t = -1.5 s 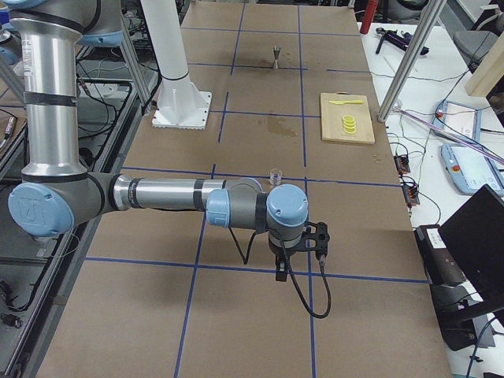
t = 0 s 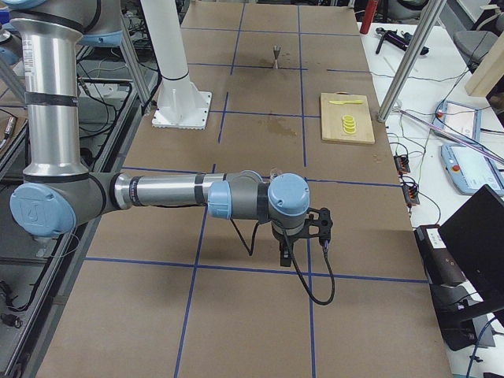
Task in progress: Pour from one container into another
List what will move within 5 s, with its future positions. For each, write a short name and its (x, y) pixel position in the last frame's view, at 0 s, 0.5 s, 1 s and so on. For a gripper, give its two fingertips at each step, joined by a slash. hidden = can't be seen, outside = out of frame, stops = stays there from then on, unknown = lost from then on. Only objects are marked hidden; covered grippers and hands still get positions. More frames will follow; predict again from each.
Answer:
robot's left gripper: (290, 5)/(289, 11) (272, 29)/(273, 35) (261, 41)/(262, 48) (260, 47)/(262, 54) (265, 49)/(267, 56) (271, 53)/(273, 61) (273, 55)/(275, 63) (274, 57)/(276, 65) stops
robot's right gripper: (287, 229)/(286, 258) (288, 217)/(288, 246) (299, 173)/(296, 199) (285, 145)/(281, 165) (269, 141)/(265, 160) (262, 139)/(259, 158) (258, 141)/(255, 160) stops

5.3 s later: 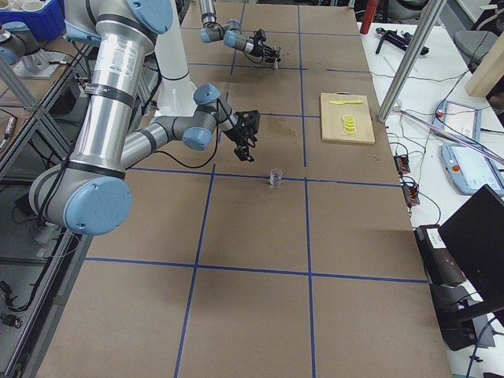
steel jigger: (276, 57) (277, 53) (278, 48) (280, 44) (280, 45) stops
robot's left gripper: (277, 60)/(279, 64) (279, 59)/(279, 61) (281, 52)/(281, 54) (282, 49)/(282, 50) (282, 49)/(282, 51) (282, 54)/(281, 55) stops
robot's right gripper: (256, 143)/(253, 161) (255, 145)/(252, 163) (255, 153)/(254, 170) (258, 162)/(259, 180) (261, 165)/(263, 181) (267, 166)/(270, 182) (278, 167)/(281, 183) stops

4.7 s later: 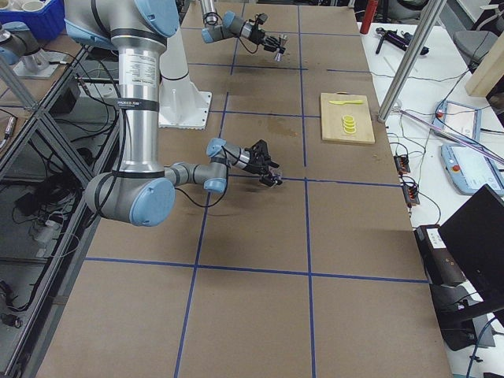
small clear glass cup: (276, 177) (276, 177) (276, 177) (276, 176) (275, 172) (279, 156) (284, 137) (286, 113) (286, 97) (285, 92) (284, 88)
steel jigger: (280, 49) (280, 49) (280, 49) (280, 49) (280, 49) (279, 55) (276, 63) (276, 70) (276, 76) (276, 82) (276, 86)
robot's left gripper: (283, 54)/(282, 56) (283, 54)/(282, 56) (283, 54)/(282, 56) (283, 54)/(282, 56) (283, 54)/(282, 56) (283, 55)/(282, 56) (280, 68)/(278, 69) (276, 77)/(274, 79) (279, 87)/(276, 88) (278, 92)/(275, 93) (280, 96)/(277, 97)
robot's right gripper: (279, 168)/(282, 183) (277, 169)/(280, 184) (277, 170)/(280, 185) (278, 172)/(280, 184) (278, 172)/(280, 180) (279, 157)/(281, 166) (285, 138)/(288, 146) (288, 108)/(292, 115) (287, 95)/(292, 100) (285, 91)/(290, 95) (282, 90)/(288, 92)

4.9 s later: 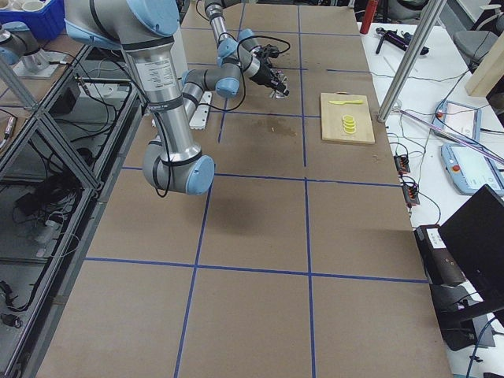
small clear glass cup: (283, 88) (285, 87) (286, 85) (287, 84) (288, 82) (289, 81) stops
robot's right gripper: (282, 91)/(288, 94) (284, 87)/(290, 88) (287, 85)/(294, 86) (287, 86)/(294, 86) (287, 87)/(295, 86) (288, 85)/(296, 84) (290, 83)/(298, 80) (290, 83)/(298, 80) (289, 83)/(296, 79) stops

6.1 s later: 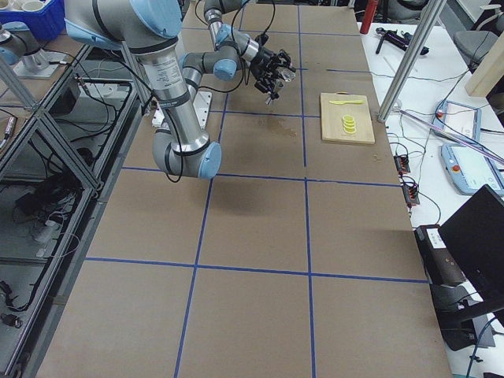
small clear glass cup: (287, 76) (285, 74) (284, 72) (282, 71) (283, 73) (285, 81) (286, 91) (284, 106) (281, 125) (280, 134) (279, 142)
steel jigger: (273, 93) (273, 93) (273, 93) (273, 92) (274, 88) (280, 80) (289, 69) (293, 58) (294, 45) (290, 44) (287, 43)
robot's left gripper: (276, 101)/(273, 102) (276, 101)/(273, 102) (276, 101)/(273, 102) (276, 100)/(272, 101) (277, 98)/(274, 98) (279, 89)/(276, 90) (293, 75)/(291, 77) (301, 62)/(300, 64) (297, 52)/(296, 54) (295, 44)/(294, 46) (292, 44)/(292, 46)
robot's right gripper: (288, 80)/(295, 72) (288, 79)/(295, 71) (284, 77)/(291, 70) (282, 75)/(289, 71) (284, 73)/(289, 74) (290, 78)/(293, 83) (290, 89)/(292, 95) (287, 107)/(287, 114) (287, 123)/(286, 131) (284, 136)/(284, 144) (283, 144)/(284, 153)

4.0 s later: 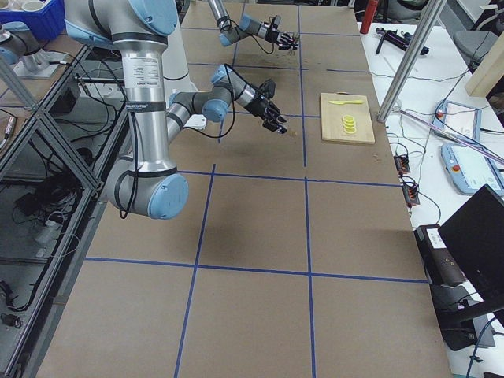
small clear glass cup: (281, 126) (280, 134) (279, 142) (279, 148) (280, 150) (280, 152) (280, 153) (281, 155) (281, 158) (281, 162) (281, 163)
steel jigger: (294, 44) (290, 43) (287, 43) (283, 44) (280, 47) (277, 52) (275, 54) stops
robot's left gripper: (296, 51)/(295, 54) (295, 44)/(294, 46) (291, 44)/(292, 46) (286, 47)/(287, 49) (282, 52)/(282, 54) (278, 57)/(278, 59) stops
robot's right gripper: (287, 124)/(286, 132) (284, 137)/(284, 145) (283, 145)/(284, 153) (283, 146)/(283, 155) (283, 150)/(284, 158) (283, 151)/(285, 160) (284, 151)/(285, 160) (285, 153)/(285, 161) (286, 157)/(286, 165) (285, 162)/(286, 170) (284, 163)/(285, 171)

